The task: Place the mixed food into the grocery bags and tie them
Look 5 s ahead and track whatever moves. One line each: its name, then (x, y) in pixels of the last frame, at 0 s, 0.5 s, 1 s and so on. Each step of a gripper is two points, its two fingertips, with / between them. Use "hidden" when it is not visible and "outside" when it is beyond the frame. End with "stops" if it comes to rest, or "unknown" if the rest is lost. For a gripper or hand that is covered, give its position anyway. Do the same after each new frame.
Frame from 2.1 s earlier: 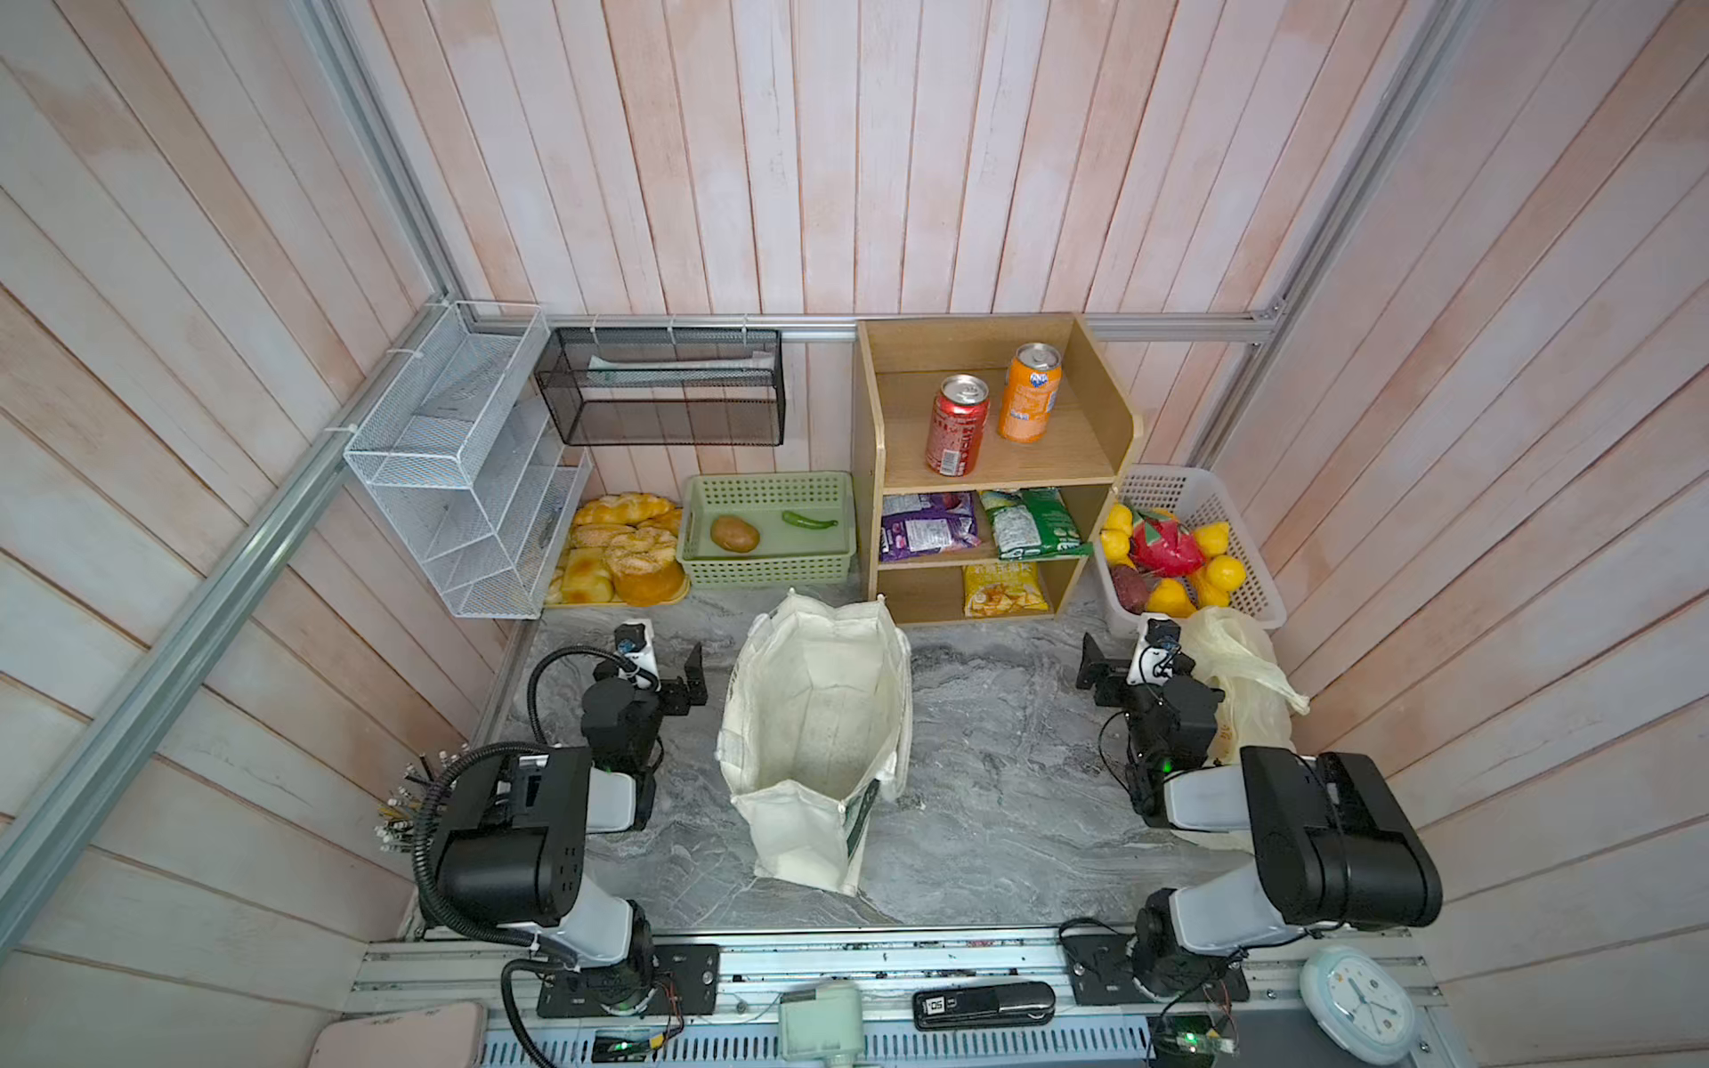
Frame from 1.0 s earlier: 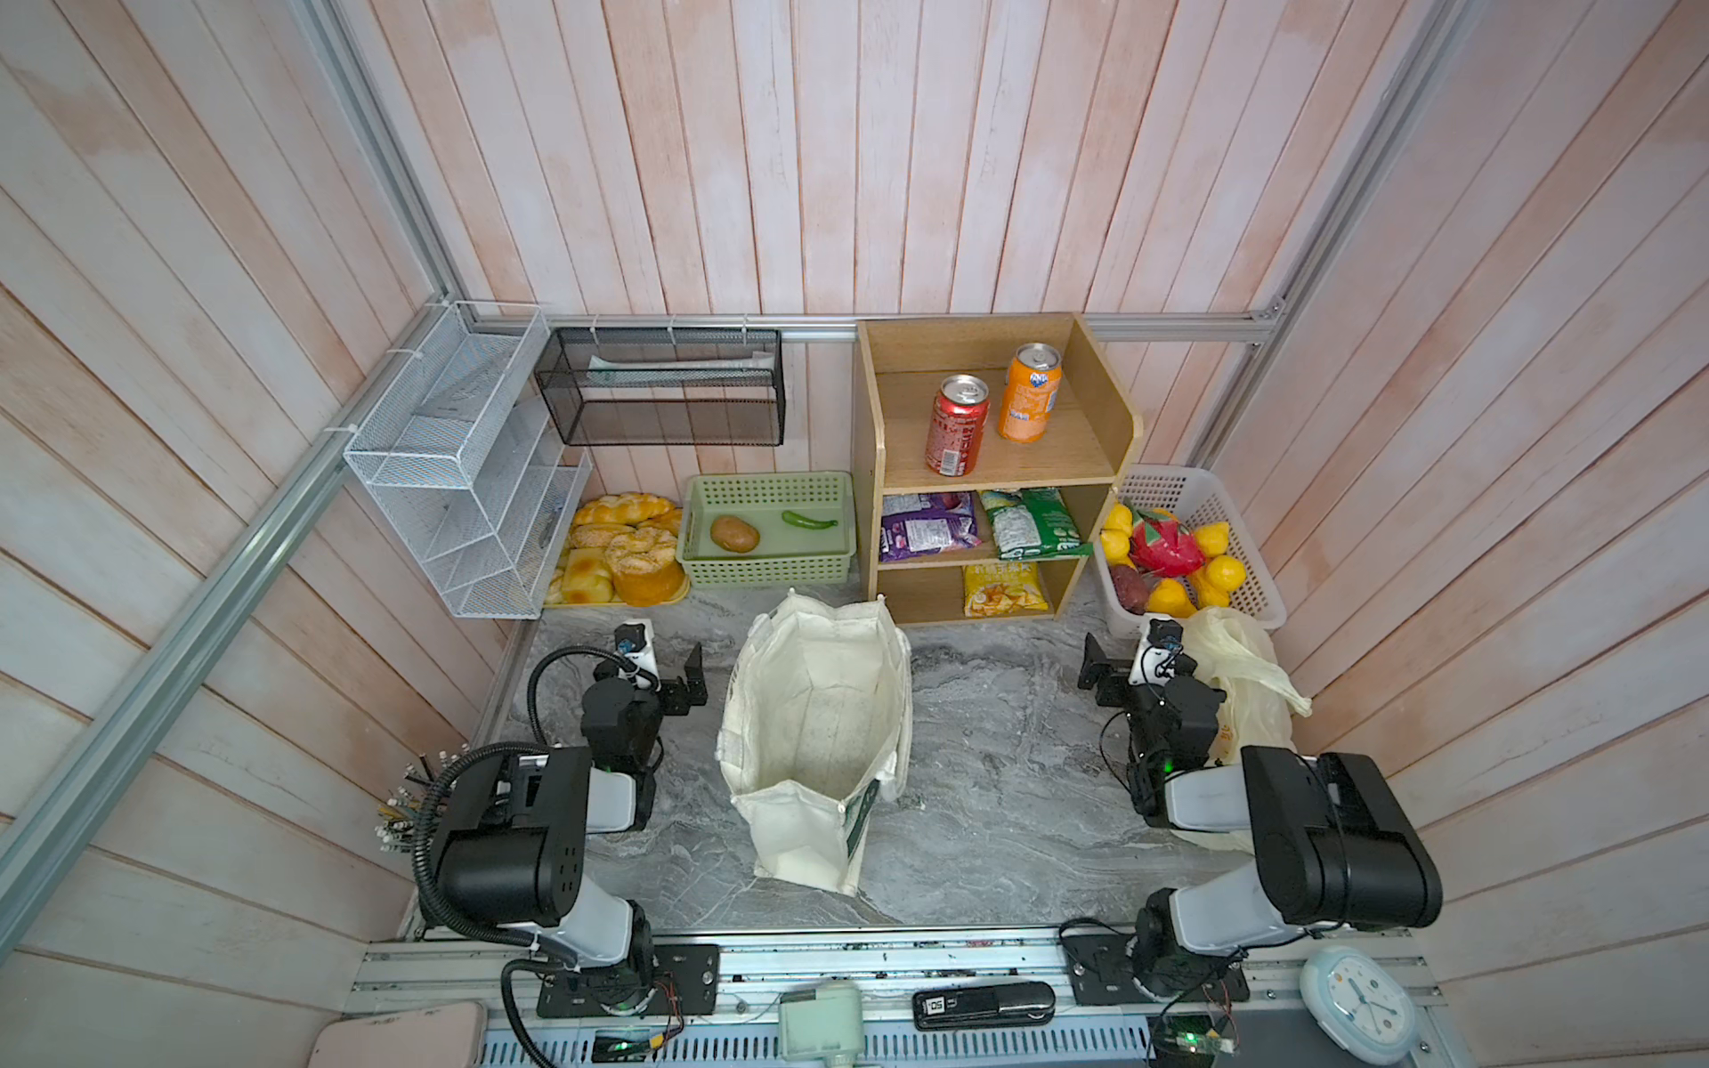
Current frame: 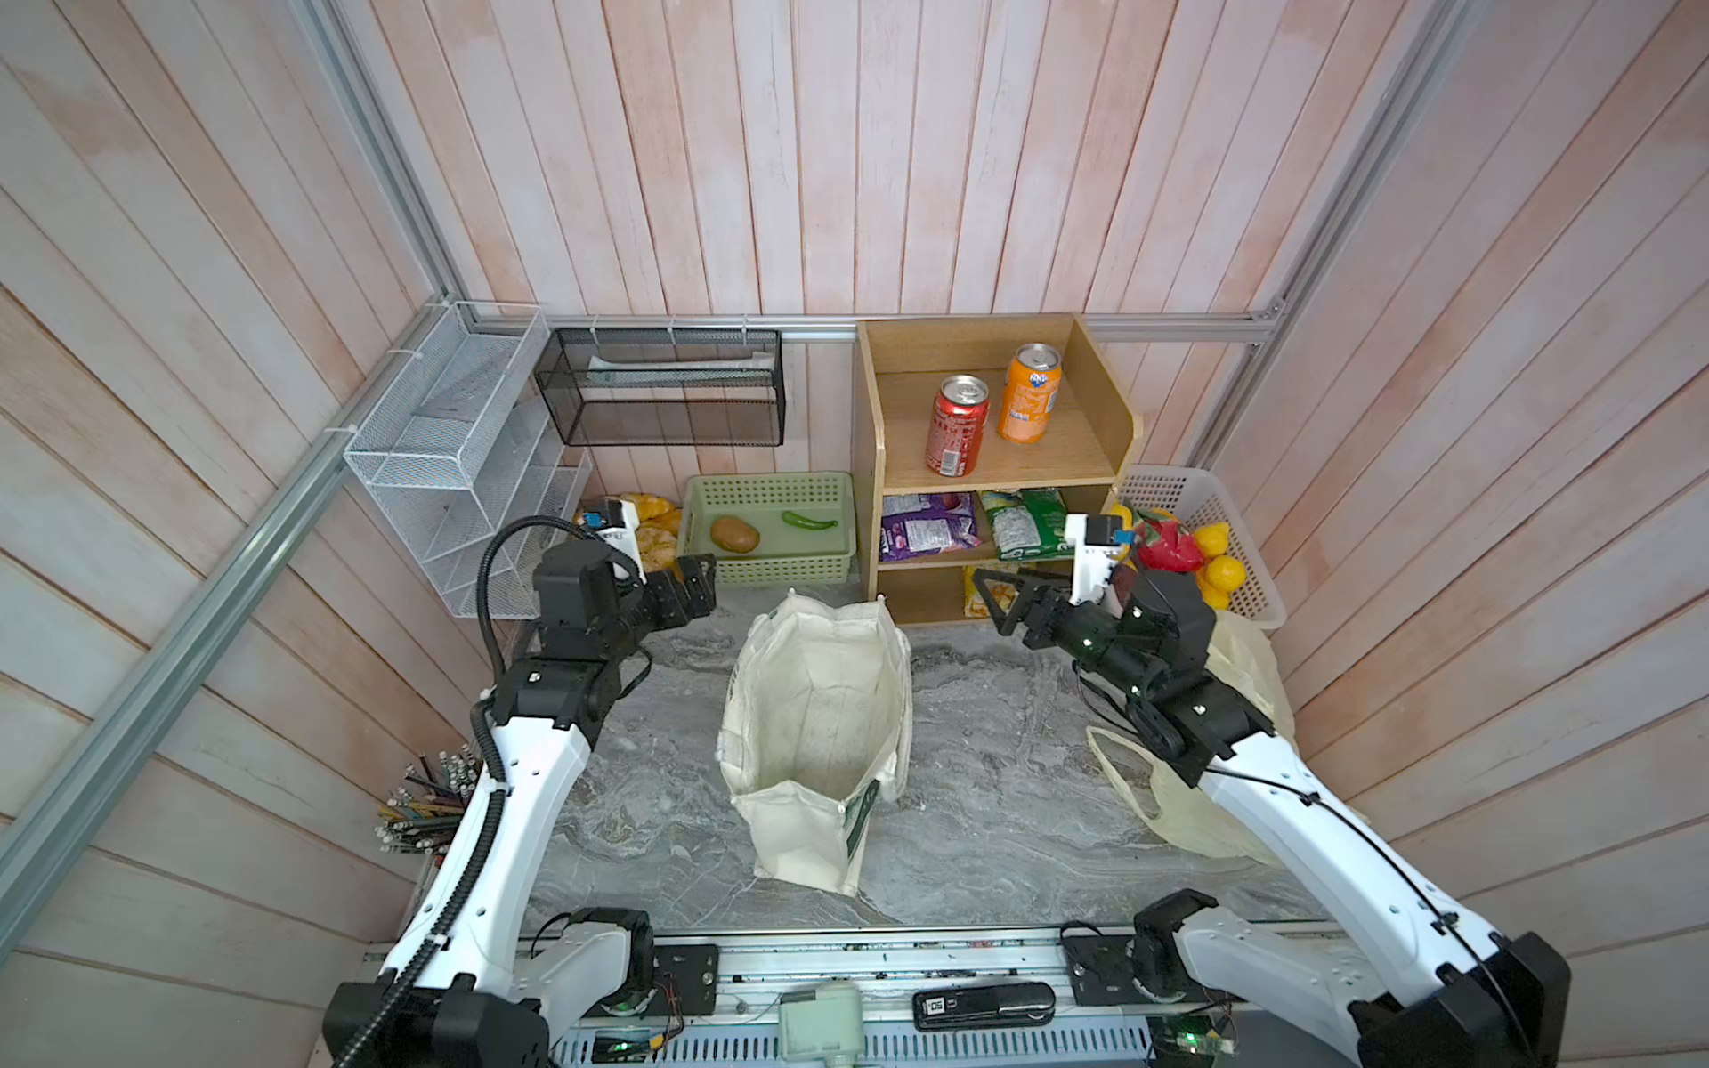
cream canvas tote bag: (815, 737) (815, 737) (825, 718) (828, 702) stops
red soda can: (956, 425) (956, 425) (956, 425) (956, 425) (956, 425) (956, 425) (956, 425) (953, 425) (959, 425) (886, 522) (813, 619)
robot's left gripper: (647, 576)/(712, 563) (705, 643)/(768, 640) (763, 642)/(765, 642) (743, 633)/(788, 627) (735, 629)/(786, 623) (730, 627)/(782, 621) (730, 628)/(782, 622) (724, 623)/(778, 618) (712, 616)/(770, 613) (724, 636)/(773, 634) (760, 644)/(762, 644)
robot's right gripper: (974, 574)/(1014, 573) (875, 650)/(918, 640) (889, 624)/(892, 624) (898, 570)/(933, 564) (970, 394)/(1034, 386) (927, 406)/(990, 397) (928, 409)/(973, 400) (929, 410)/(973, 400) (930, 412)/(976, 398) (824, 579)/(859, 553) (781, 625)/(812, 595)

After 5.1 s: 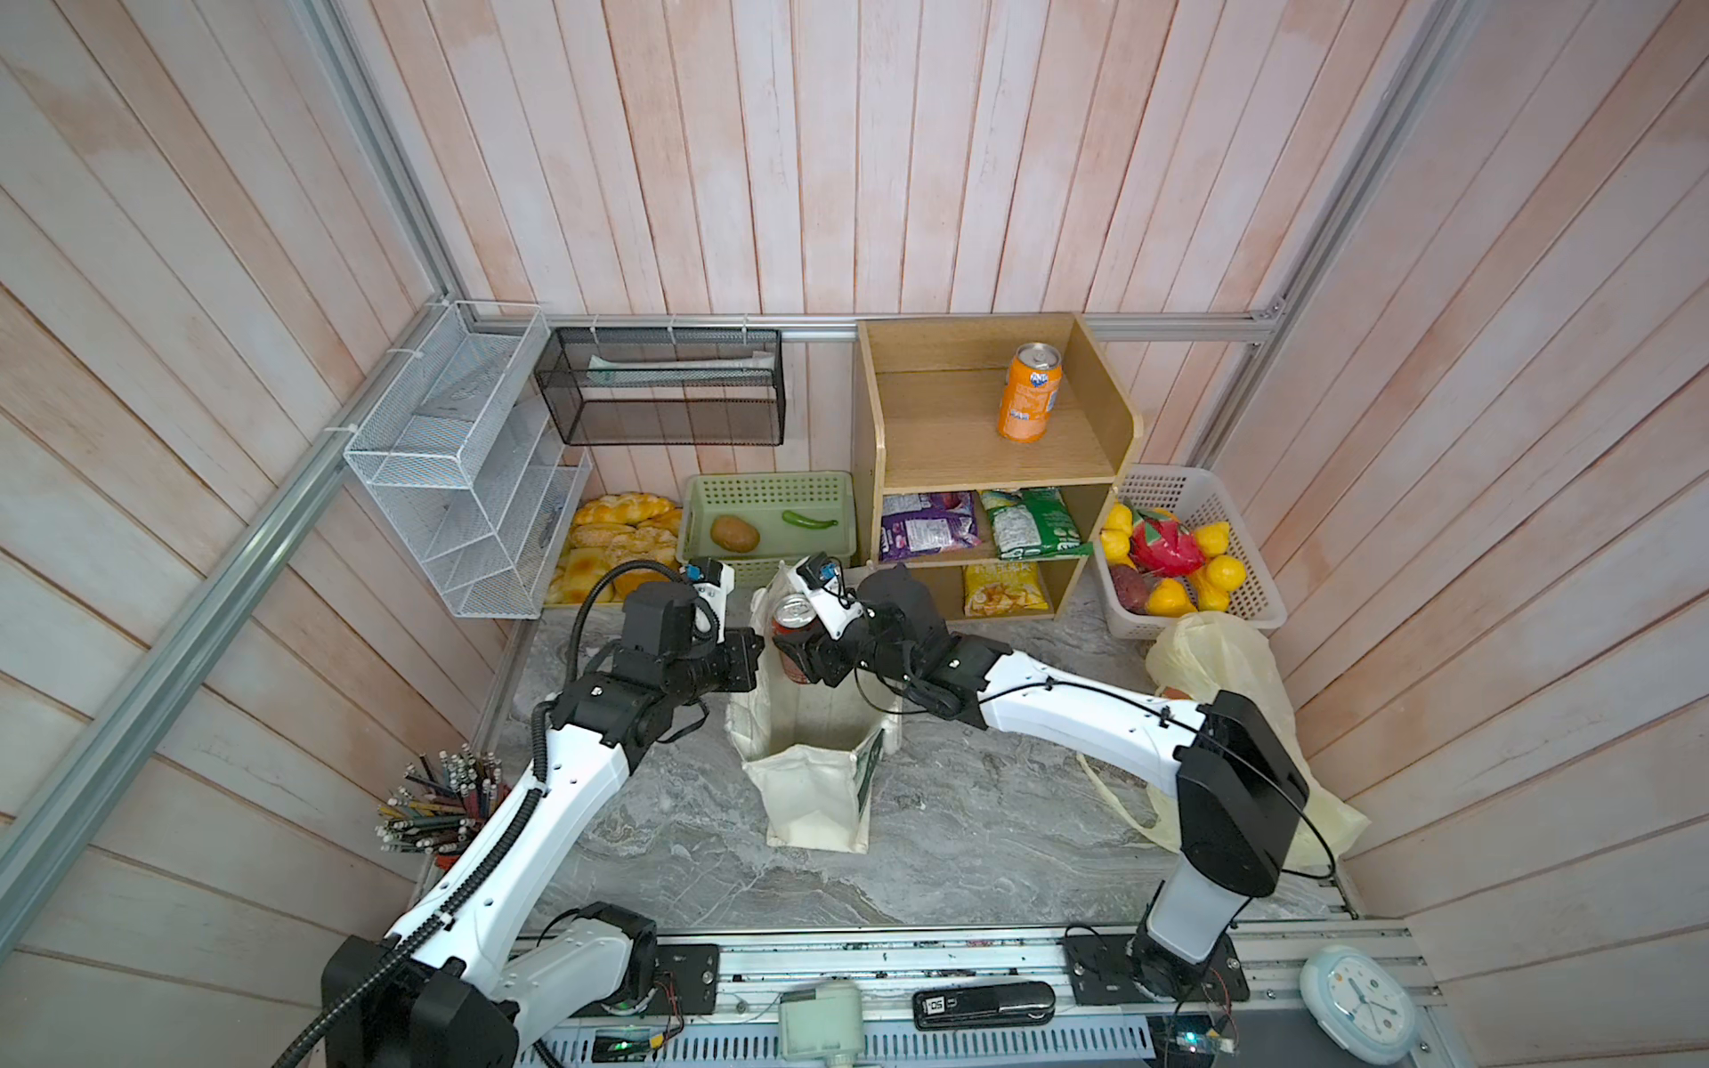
red soda can: (798, 638) (806, 676) stops
robot's right gripper: (776, 639)/(806, 609) (785, 670)/(815, 644) (756, 641)/(797, 604) (809, 557)/(851, 530) (974, 573)/(1005, 584) (987, 540)/(1003, 553) (964, 530)/(982, 546) (953, 529)/(971, 546) (953, 534)/(955, 536) (952, 556)/(957, 563) (935, 552)/(946, 569)

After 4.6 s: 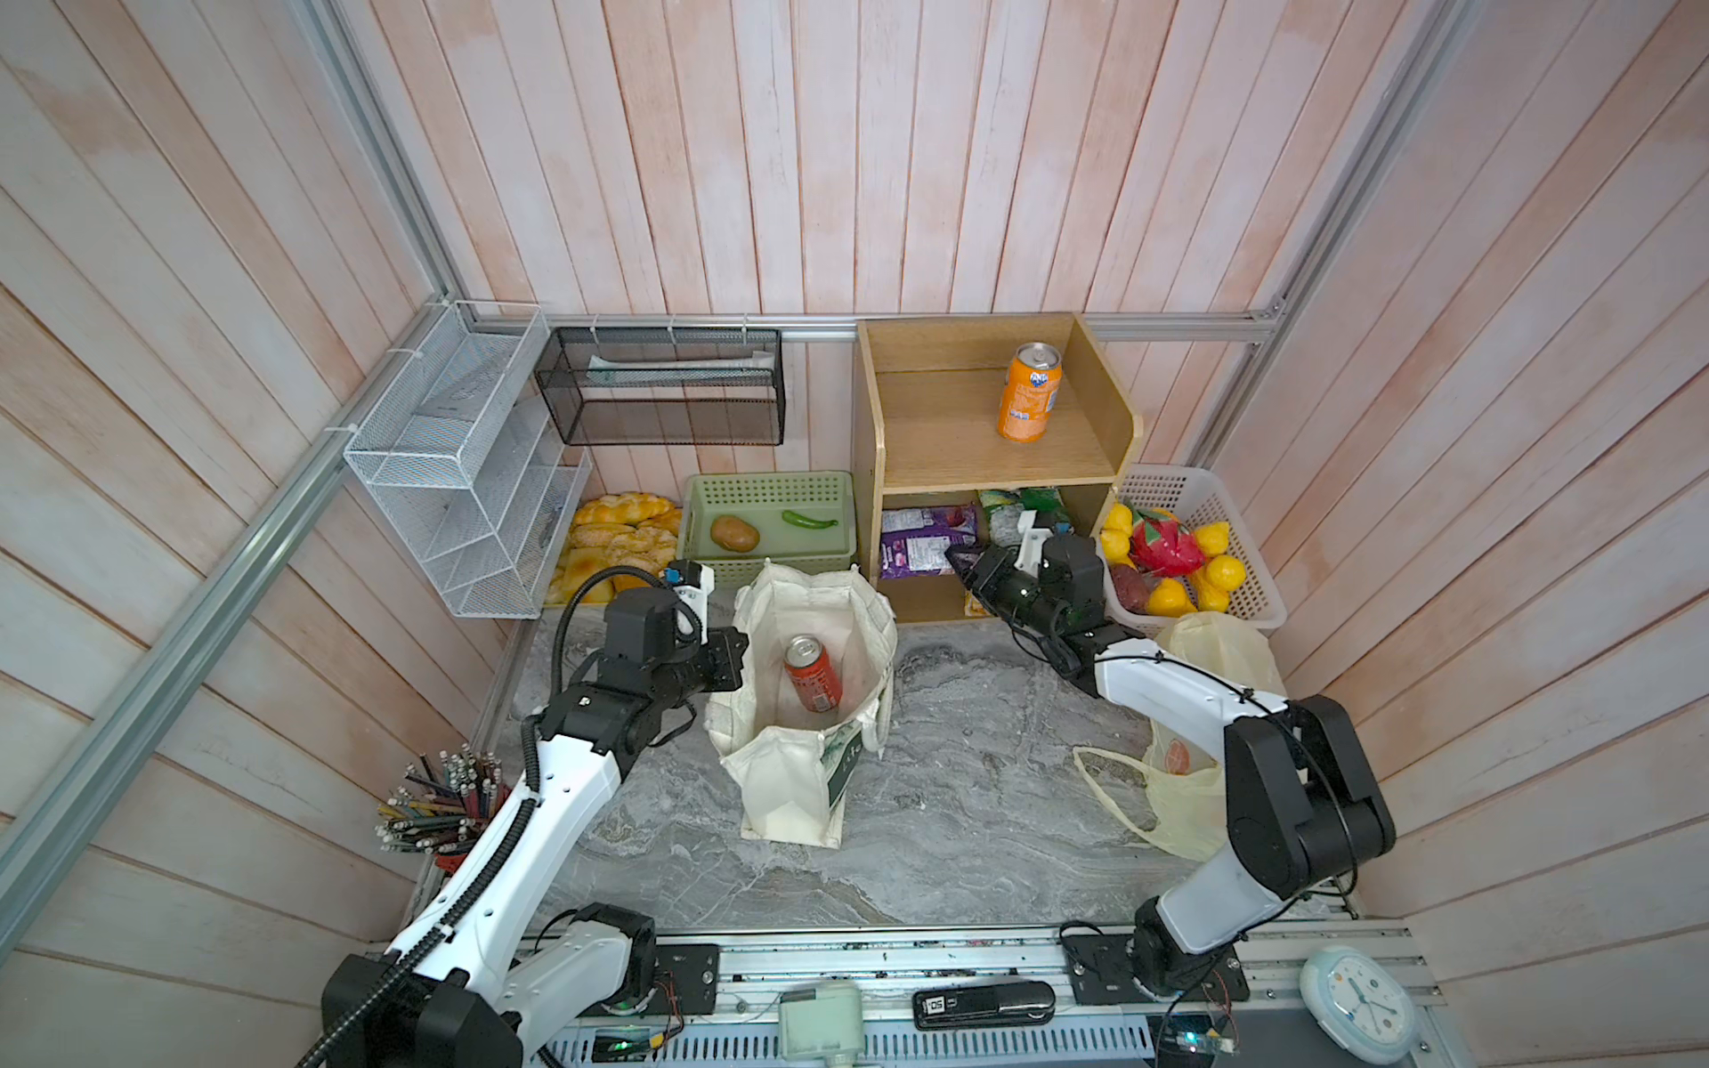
cream canvas tote bag: (804, 697) (804, 697) (804, 697) (804, 697) (804, 697) (802, 699) (796, 702) (796, 702) (796, 697) (776, 686) (756, 675)
purple snack packet: (927, 539) (928, 545) (941, 564) (937, 574) (860, 590) (812, 655) (790, 692) (790, 702) (804, 710) (786, 702) (769, 694)
robot's left gripper: (745, 641)/(746, 641) (746, 641)/(747, 641) (746, 641)/(747, 641) (747, 641)/(749, 641) (747, 640)/(748, 640) (747, 639)/(748, 639) (748, 639)/(749, 639) (750, 637)/(751, 637) (750, 637)/(751, 637) (751, 636)/(752, 636) (683, 608)/(684, 608)
robot's right gripper: (946, 551)/(960, 567) (936, 558)/(942, 568) (963, 568)/(964, 569) (950, 592)/(951, 592) (882, 589)/(883, 588) (832, 670)/(832, 670) (796, 716)/(797, 715) (792, 741)/(804, 709) (833, 664)/(856, 627) (851, 655)/(883, 641) (806, 627)/(807, 626)

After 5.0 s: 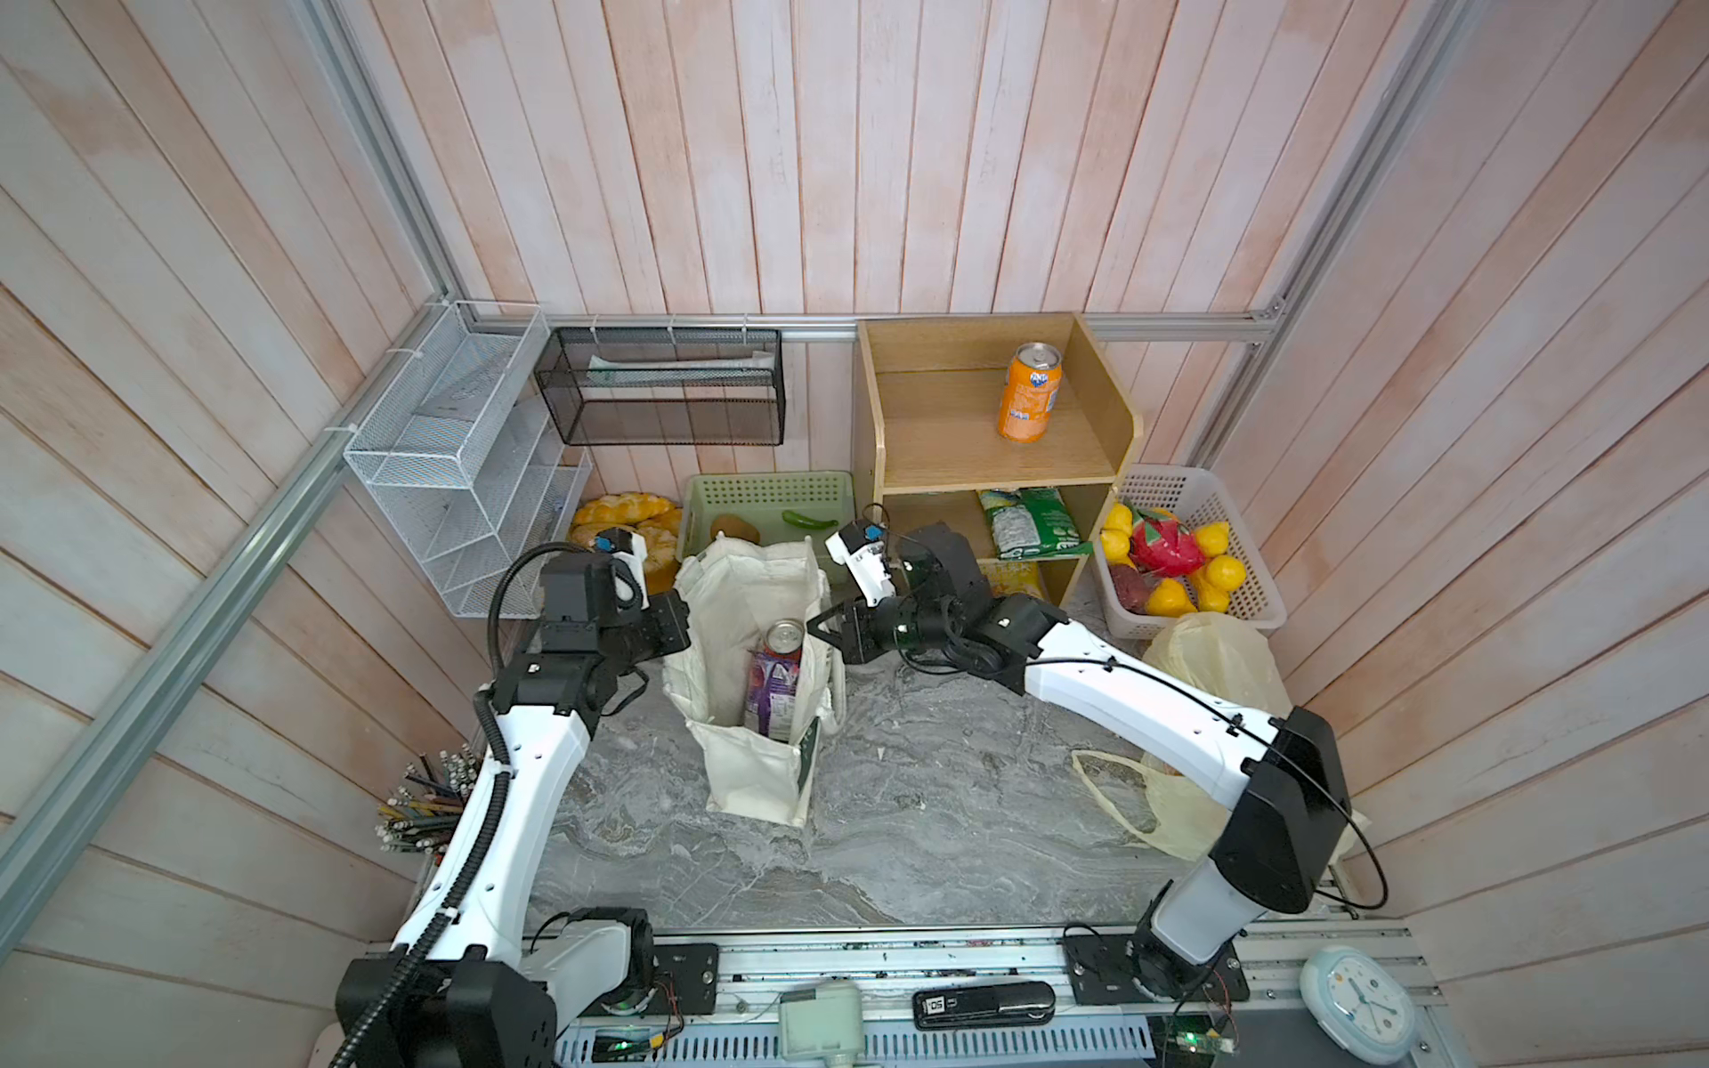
pale yellow plastic bag: (1236, 748) (1236, 748) (1236, 748) (1236, 748) (1236, 748) (1229, 751) (1188, 754) (1039, 732) (961, 704) stops
robot's left gripper: (683, 609)/(684, 608) (664, 606)/(665, 605) (620, 581)/(680, 565) (681, 552)/(746, 544) (817, 581)/(882, 591) (832, 584)/(896, 595) (833, 593)/(897, 604) (823, 644)/(884, 656) (859, 659)/(910, 680) (903, 595)/(957, 627) (896, 621)/(943, 651)
robot's right gripper: (806, 627)/(807, 627) (773, 613)/(781, 611) (809, 574)/(839, 564) (1058, 546)/(1105, 559) (1161, 646)/(1217, 685) (1151, 681)/(1202, 723) (1116, 673)/(1117, 673) (994, 630)/(995, 630) (969, 603)/(969, 604) (977, 597)/(978, 598) (982, 602)/(983, 602)

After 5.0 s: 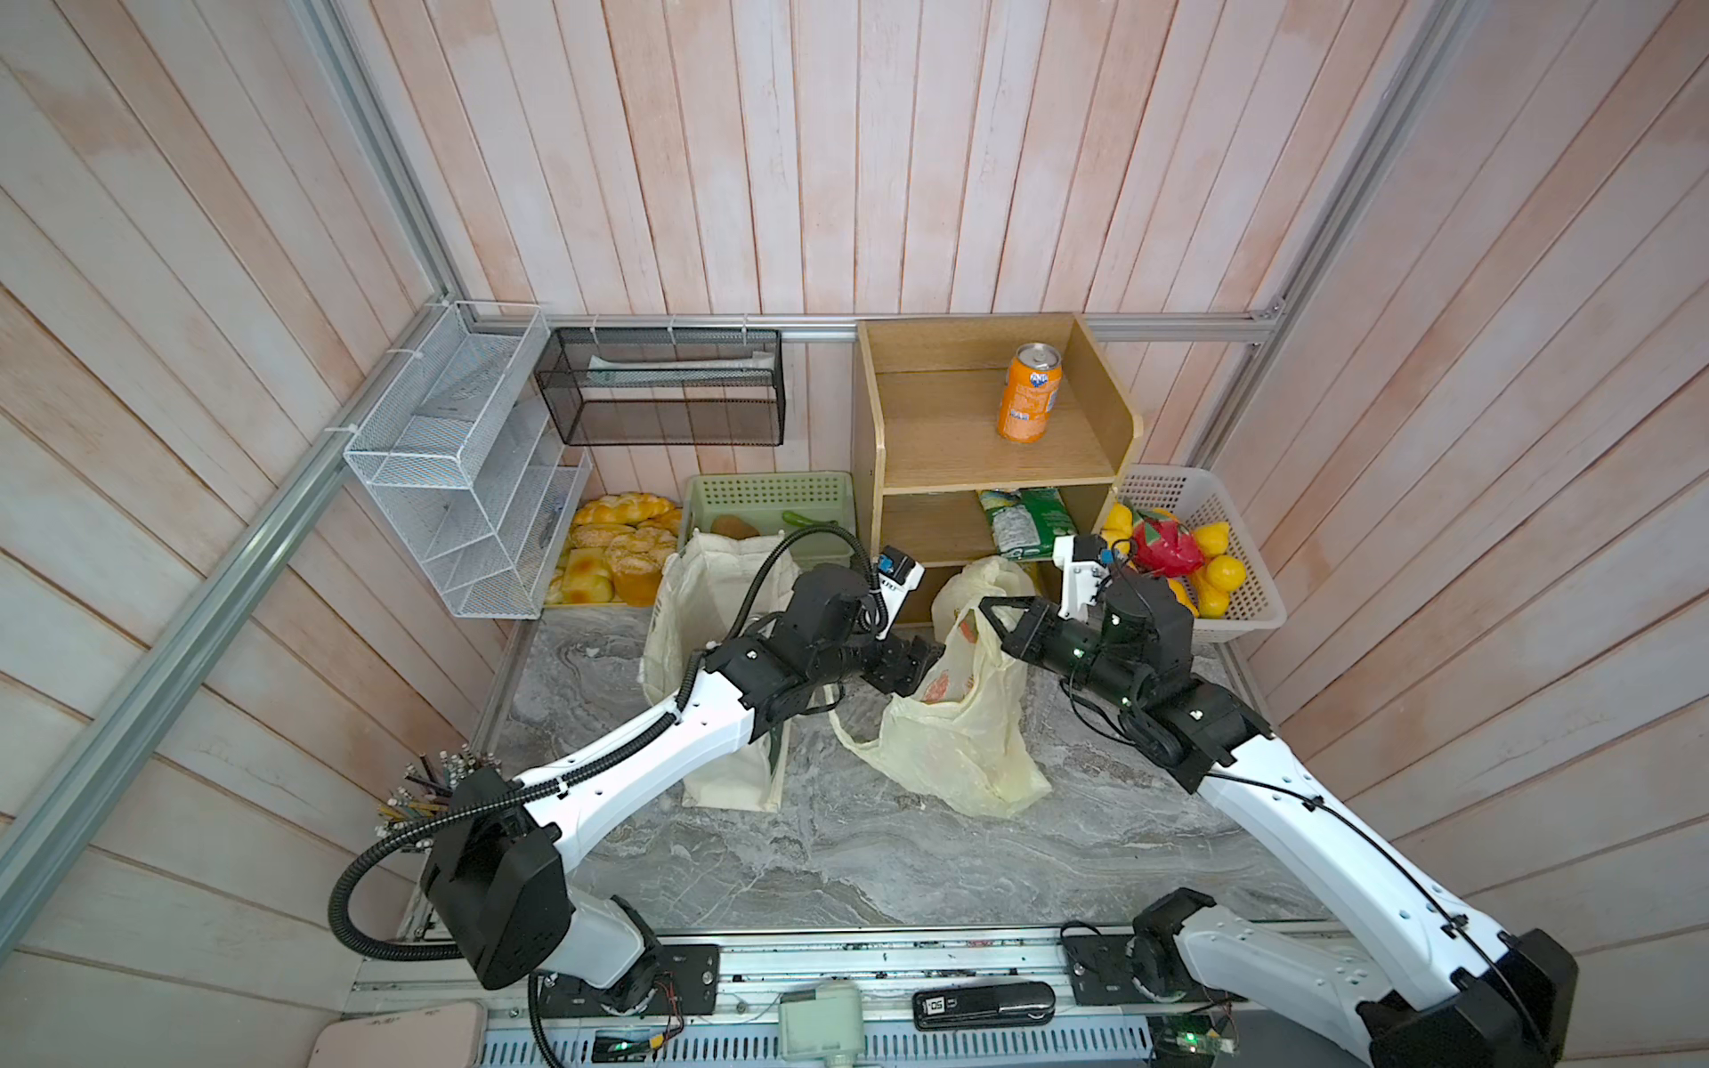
pale yellow plastic bag: (961, 702) (961, 702) (952, 692) (940, 678) (931, 667) (925, 653) (924, 648) (919, 648) stops
robot's left gripper: (896, 621)/(943, 651) (913, 632)/(957, 663) (950, 650)/(952, 650) (942, 627)/(942, 627) (936, 626)/(937, 627) (926, 632)/(927, 633) (868, 604)/(869, 604) (892, 607)/(893, 607) (897, 612)/(898, 612) (892, 624)/(893, 624) (885, 603)/(886, 604)
robot's right gripper: (982, 602)/(983, 602) (982, 603)/(983, 604) (984, 601)/(997, 606) (1055, 623)/(1074, 633) (976, 662)/(1000, 671) (950, 668)/(955, 669) (1009, 672)/(1010, 673) (952, 659)/(977, 665) (936, 657)/(965, 662) (953, 638)/(983, 643) (970, 629)/(999, 634)

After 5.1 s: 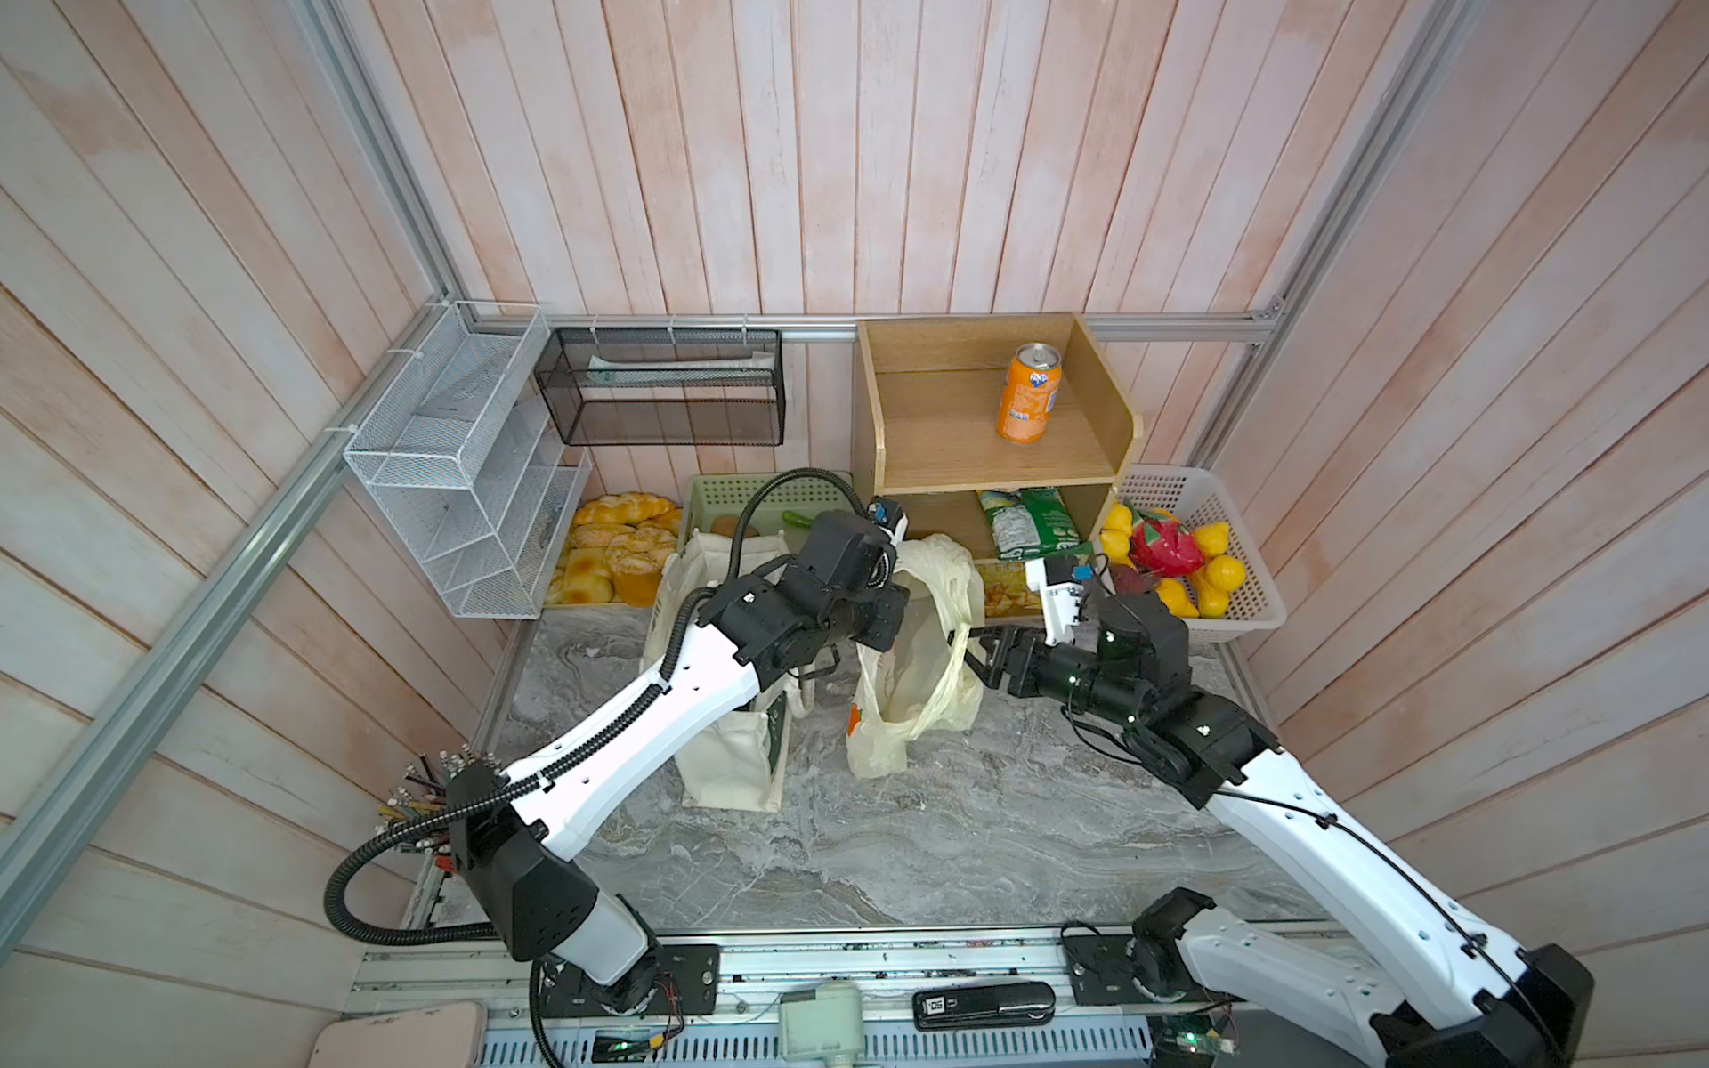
pale yellow plastic bag: (913, 657) (902, 672) (890, 692) (890, 702) (891, 699) stops
white basket of fruit: (1183, 553) (1183, 553) (1183, 553) (1183, 553) (1183, 553) (1182, 558) (1183, 581) (1190, 605) stops
pink dragon fruit: (1164, 545) (1164, 545) (1164, 545) (1164, 545) (1164, 545) (1165, 550) (1174, 573) (1186, 595) (1183, 596) (1180, 595) hidden
robot's left gripper: (888, 597)/(889, 597) (887, 608)/(888, 608) (891, 633)/(892, 633) (907, 633)/(908, 633) (912, 636)/(913, 636) (915, 637)/(916, 637) (914, 635)/(915, 636) (910, 630)/(911, 631) stops
robot's right gripper: (951, 636)/(980, 638) (941, 632)/(970, 634) (1055, 603)/(1082, 617) (1140, 598)/(1164, 626) (1152, 531)/(1173, 558) (1133, 571)/(1156, 595) (1153, 602)/(1176, 628) (1157, 628)/(1180, 659) (1129, 594)/(1154, 626) (1120, 583)/(1148, 613) (1116, 583)/(1139, 610)

